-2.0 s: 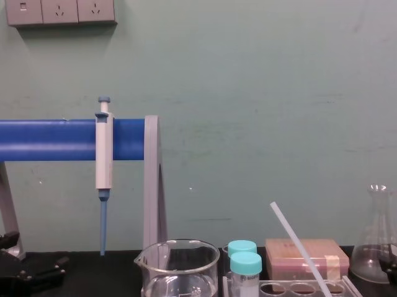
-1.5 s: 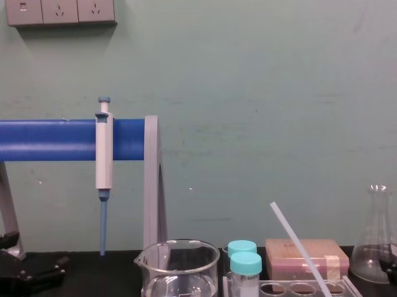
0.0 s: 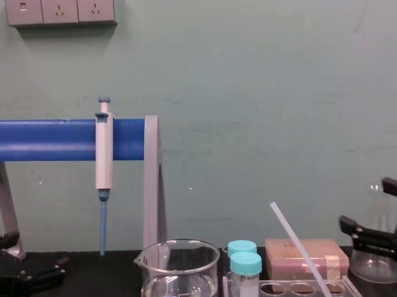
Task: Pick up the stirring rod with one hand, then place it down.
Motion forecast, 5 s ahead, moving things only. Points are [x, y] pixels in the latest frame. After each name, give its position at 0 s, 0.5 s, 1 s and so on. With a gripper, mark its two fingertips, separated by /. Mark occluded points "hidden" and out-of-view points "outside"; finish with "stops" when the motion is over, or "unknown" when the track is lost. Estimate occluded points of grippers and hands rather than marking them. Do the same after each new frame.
white plastic stirring rod: [317, 276] [317, 276] [317, 276] [317, 276] [317, 276] [317, 276] [317, 276] [317, 276] [318, 274] [319, 262] [325, 227]
right black gripper: [343, 223]/[386, 184] [303, 218]/[340, 180] [284, 214]/[317, 184] [276, 222]/[306, 199] [269, 234]/[295, 217] [266, 242]/[292, 225] [268, 241]/[291, 225] [272, 238]/[286, 228] [281, 234]/[286, 230] [282, 220]/[287, 216] [289, 182]/[295, 177]

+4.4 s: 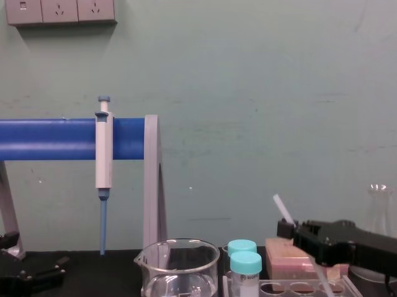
white plastic stirring rod: [319, 270] [322, 230] [338, 216] [353, 202] [369, 188] stops
right black gripper: [281, 229]/[287, 225] [285, 185]/[291, 180] [306, 170]/[314, 164] [328, 155]/[336, 149] [349, 140]/[359, 133] stops

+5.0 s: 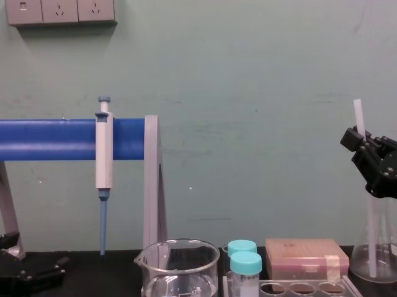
white plastic stirring rod: [368, 188] [367, 188] [364, 191] [352, 202] [340, 213] [335, 224] [331, 236] [329, 254] [327, 263] [325, 266] [320, 272]
right black gripper: [347, 140]/[357, 133] [346, 140]/[356, 133] [343, 143]/[353, 136] [330, 154]/[340, 147] [318, 165]/[327, 159] [312, 177]/[321, 171] [308, 189]/[317, 183] [304, 208]/[312, 202] [300, 217]/[308, 212] [296, 217]/[309, 211] [288, 219]/[313, 209]

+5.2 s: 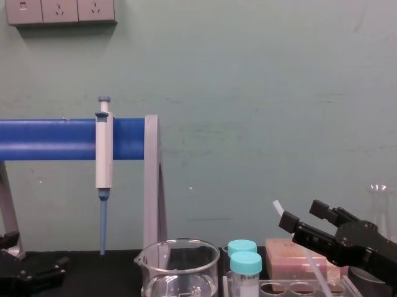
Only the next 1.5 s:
right black gripper: [284, 220]/[315, 208] [297, 207]/[333, 194] [349, 205]/[390, 197] [373, 239]/[396, 220]

